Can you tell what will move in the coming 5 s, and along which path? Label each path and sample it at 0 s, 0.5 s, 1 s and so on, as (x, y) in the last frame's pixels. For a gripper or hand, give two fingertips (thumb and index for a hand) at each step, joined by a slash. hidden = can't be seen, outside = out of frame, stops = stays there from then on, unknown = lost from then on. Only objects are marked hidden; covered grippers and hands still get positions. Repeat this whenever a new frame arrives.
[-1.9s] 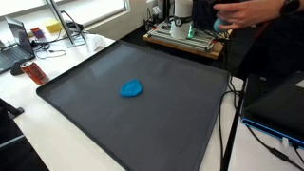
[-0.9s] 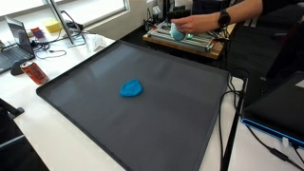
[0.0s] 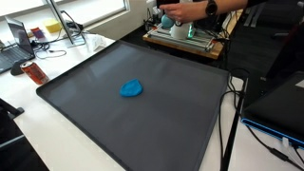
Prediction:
teal spoon with black block handle: (168, 13) (171, 8) (172, 7) (175, 4) (178, 3) (175, 3) (173, 8) (162, 33) (138, 54) (122, 66) (120, 70)
human hand: (170, 4)/(159, 7) (172, 0)/(162, 0) (173, 0)/(164, 0) (235, 30)/(229, 34) outside outside outside (269, 1)/(263, 9) (268, 4)/(259, 14) (267, 7)/(257, 19) outside
gripper: outside outside outside outside outside outside outside (160, 23)/(171, 24) (131, 43)/(141, 47) (118, 57)/(126, 62) (117, 62)/(124, 68)

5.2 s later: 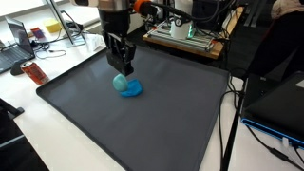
teal spoon with black block handle: (120, 70) (121, 73) (122, 77) (123, 81) (121, 80) (119, 78) (114, 72) (108, 71) (103, 72) stops
gripper: (117, 62)/(124, 68) (117, 62)/(124, 68) (119, 68)/(126, 74) (121, 73)/(127, 79) (123, 74)/(129, 79) (117, 69)/(122, 73) (111, 62)/(116, 66) (104, 62)/(108, 64) (99, 65)/(102, 65) (99, 67)/(102, 67) (101, 67)/(102, 68)

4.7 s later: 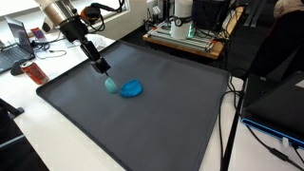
teal spoon with black block handle: (105, 75) (102, 73) (100, 70) (101, 64) (109, 59) (119, 59) (124, 62) (125, 62) (125, 64) stops
gripper: (101, 67)/(104, 68) (99, 66)/(100, 66) (97, 64)/(96, 64) (97, 58)/(96, 56) (105, 54)/(107, 51) (115, 53)/(120, 51) (121, 55)/(128, 54) (122, 54)/(129, 54) (122, 56)/(130, 56) (124, 57)/(132, 59) (122, 56)/(130, 59)

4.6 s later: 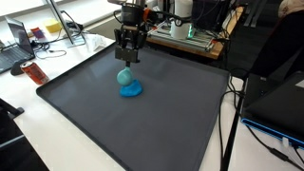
teal spoon with black block handle: (126, 66) (123, 65) (121, 64) (122, 64) (132, 68) (138, 70) (138, 70) (137, 71) (131, 73) (126, 74) (128, 71)
gripper: (124, 57)/(133, 59) (120, 55)/(128, 58) (118, 54)/(126, 57) (120, 56)/(128, 59) (124, 60)/(132, 64) (144, 61)/(152, 67) (143, 59)/(151, 66) (136, 64)/(143, 71) (130, 66)/(137, 73) (123, 65)/(130, 71) (123, 65)/(131, 71)

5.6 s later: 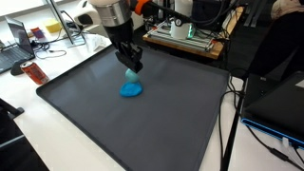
teal spoon with black block handle: (130, 67) (126, 62) (122, 60) (122, 63) (124, 67) (124, 70) (124, 73) (123, 75) (122, 77) stops
gripper: (126, 59)/(134, 64) (121, 53)/(129, 59) (116, 52)/(123, 58) (116, 55)/(123, 60) (119, 59)/(125, 64) (119, 63)/(125, 68) (119, 66)/(125, 71) (118, 69)/(124, 74) (116, 71)/(121, 76) stops

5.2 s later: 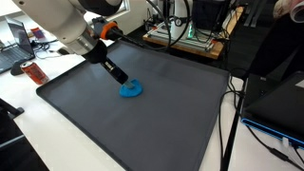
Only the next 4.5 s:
teal spoon with black block handle: (122, 78) (122, 78) (123, 77) (124, 76) (123, 76) (123, 76) (123, 76) (123, 75) (121, 72) (115, 65)
gripper: (115, 71)/(120, 77) (115, 71)/(120, 77) (115, 71)/(120, 77) (118, 68)/(123, 73) (117, 68)/(122, 73) (117, 68)/(121, 73) (117, 68)/(122, 73) (117, 68)/(122, 73) (115, 65)/(121, 70) (110, 58)/(116, 63)

